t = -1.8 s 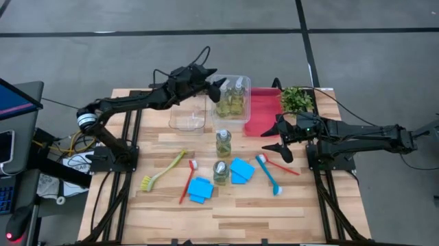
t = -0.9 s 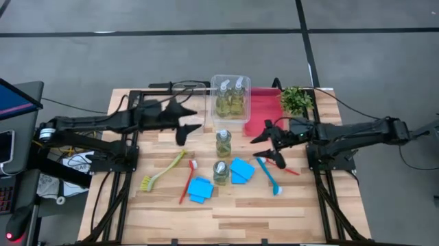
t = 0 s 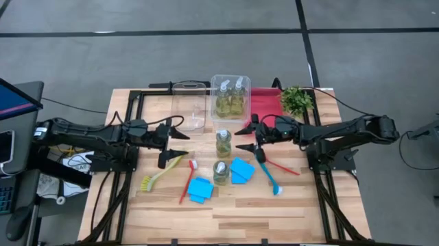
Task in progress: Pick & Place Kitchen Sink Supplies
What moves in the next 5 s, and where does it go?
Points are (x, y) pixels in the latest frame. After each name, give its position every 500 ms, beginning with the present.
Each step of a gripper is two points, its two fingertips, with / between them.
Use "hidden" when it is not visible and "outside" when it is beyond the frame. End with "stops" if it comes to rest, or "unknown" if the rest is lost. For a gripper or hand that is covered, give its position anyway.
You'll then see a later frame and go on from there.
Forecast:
clear soap pump bottle: (224, 143) (224, 143) (224, 143) (224, 143) (224, 143) (224, 143) (224, 143) (225, 142) (230, 137) (233, 115) (233, 109)
right gripper: (234, 134)/(235, 146) (230, 128)/(230, 141) (219, 127)/(220, 140) (216, 128)/(215, 139) (216, 129)/(215, 137) (216, 129)/(215, 136) (216, 129)/(216, 136) (219, 127)/(219, 133) (225, 120)/(225, 127) (230, 94)/(228, 102) (229, 87)/(226, 95)

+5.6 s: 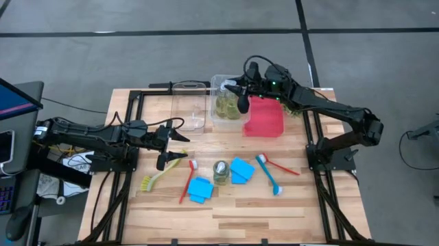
clear soap pump bottle: (232, 101) (234, 103) (236, 105) (237, 107) stops
right gripper: (227, 79)/(224, 86) (231, 84)/(227, 90) (235, 88)/(230, 94) (236, 90)/(232, 97) (236, 92)/(232, 99) (236, 94)/(231, 100) (235, 95)/(230, 101) (235, 95)/(230, 103) (237, 95)/(233, 105) (247, 98)/(243, 108) (261, 103)/(257, 114)

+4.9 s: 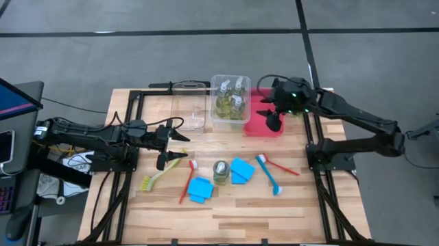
left gripper: (190, 141)/(188, 155) (198, 143)/(195, 157) (206, 144)/(203, 159) (211, 152)/(206, 165) (214, 154)/(208, 168) (216, 155)/(211, 169) (222, 157)/(217, 171) (229, 158)/(224, 172) (230, 158)/(226, 171) (230, 159)/(226, 169) (229, 160)/(227, 167)
right gripper: (260, 101)/(256, 112) (265, 111)/(262, 123) (269, 121)/(268, 133) (268, 126)/(268, 138) (267, 133)/(267, 146) (266, 139)/(267, 152) (266, 142)/(268, 155) stops

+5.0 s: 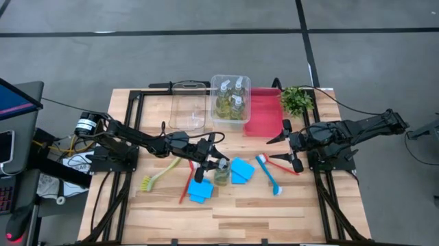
clear soap pump bottle: (222, 172) (219, 168) (215, 149) (209, 122) (206, 104) (211, 102) (216, 100) (220, 99) (221, 102) (222, 105) (222, 108)
left gripper: (229, 160)/(227, 167) (225, 154)/(223, 161) (217, 131)/(216, 138) (205, 98)/(206, 105) (202, 78)/(209, 83) (208, 76)/(214, 82) (214, 74)/(219, 80) (219, 75)/(222, 80) (221, 80)/(224, 85) (221, 85)/(224, 91) (221, 89)/(223, 96)

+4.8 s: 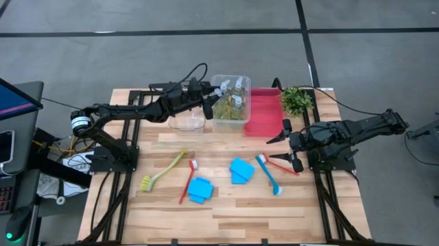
left gripper: (220, 87)/(223, 94) (222, 90)/(224, 100) (222, 92)/(224, 100) (219, 92)/(224, 103) (217, 93)/(225, 105) (211, 99)/(218, 113) (202, 110)/(207, 124) (195, 122)/(196, 137) stops
right gripper: (266, 143)/(268, 156) (266, 143)/(268, 156) (266, 143)/(268, 156) (266, 143)/(268, 156) (266, 143)/(268, 156) (265, 144)/(267, 156) (263, 145)/(266, 158) (252, 151)/(254, 164) (253, 153)/(254, 165) (262, 152)/(262, 164) (268, 154)/(266, 165)

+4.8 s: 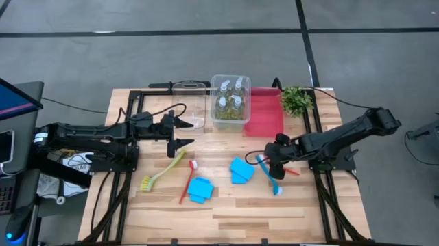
red dish brush: (278, 164) (278, 164) (280, 161) (279, 153) (276, 140) (272, 126) (268, 113) (264, 114) stops
right gripper: (267, 153)/(265, 163) (271, 156)/(268, 167) (272, 159)/(271, 162) (269, 150)/(269, 153) (267, 136)/(266, 139) (266, 121)/(264, 124) (264, 106)/(261, 108) (261, 107)/(256, 112) (270, 112)/(264, 119) (275, 135)/(269, 143) (274, 154)/(268, 162)

